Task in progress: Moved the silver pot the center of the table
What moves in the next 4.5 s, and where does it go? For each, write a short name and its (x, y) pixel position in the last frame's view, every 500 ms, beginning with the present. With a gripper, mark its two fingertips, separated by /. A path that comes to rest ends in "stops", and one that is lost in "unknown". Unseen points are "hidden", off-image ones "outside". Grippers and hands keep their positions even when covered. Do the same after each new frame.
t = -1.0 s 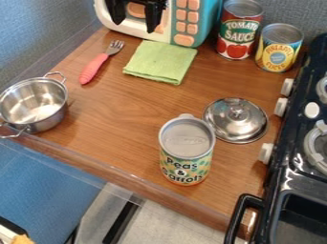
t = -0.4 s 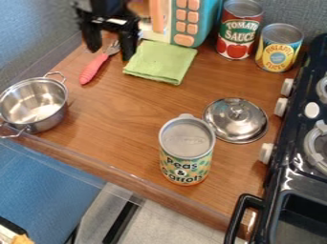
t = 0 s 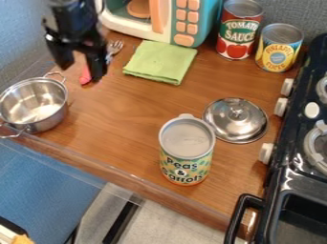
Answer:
silver pot: (33, 105) (31, 105) (31, 105) (31, 105) (32, 105) (31, 105) (29, 104) (58, 95) (86, 93) (113, 101)
black robot gripper: (65, 69)/(97, 81) (44, 93)/(74, 106) (46, 107)/(68, 117) (52, 98)/(62, 103) (48, 102)/(64, 108) (46, 110)/(66, 118) (51, 112)/(61, 118) (80, 101)/(88, 106) (107, 99)/(114, 105) (132, 112)/(140, 118)

